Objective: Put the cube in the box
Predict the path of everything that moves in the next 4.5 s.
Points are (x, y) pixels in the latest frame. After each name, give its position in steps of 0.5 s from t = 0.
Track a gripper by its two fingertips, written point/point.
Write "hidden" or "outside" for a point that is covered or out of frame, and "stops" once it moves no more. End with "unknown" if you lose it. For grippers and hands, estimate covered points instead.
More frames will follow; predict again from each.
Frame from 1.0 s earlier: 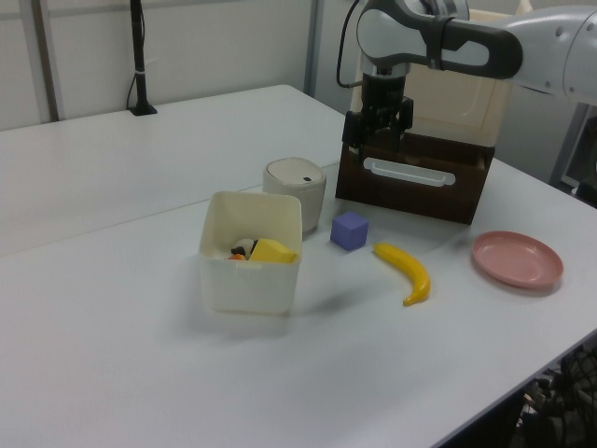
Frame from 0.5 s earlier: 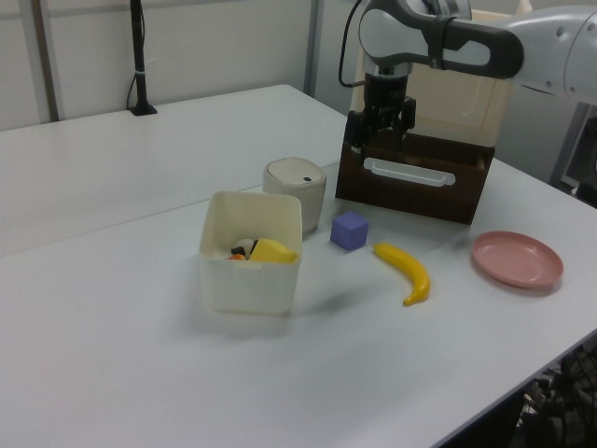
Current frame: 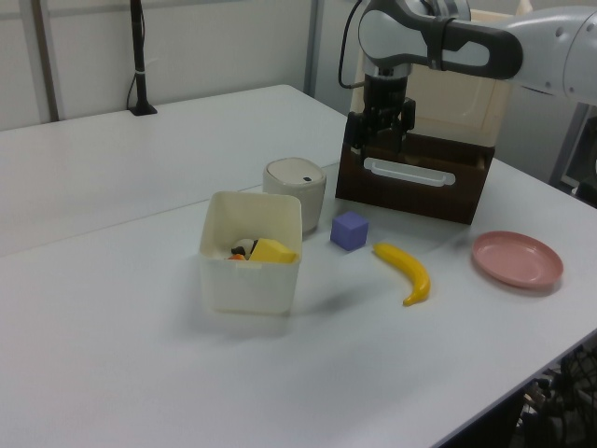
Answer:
purple cube: (349, 231) (349, 231) (349, 231) (349, 231) (349, 231) (349, 228) (337, 212) (306, 180) (270, 191) (236, 244)
gripper: (394, 153)/(360, 164) (376, 155)/(343, 166) (370, 175)/(338, 187) (365, 201)/(335, 213) (365, 210)/(338, 224) (361, 223)/(342, 235) (366, 196)/(351, 206) (334, 156)/(318, 164) (270, 189)/(250, 198) (275, 192)/(245, 204)

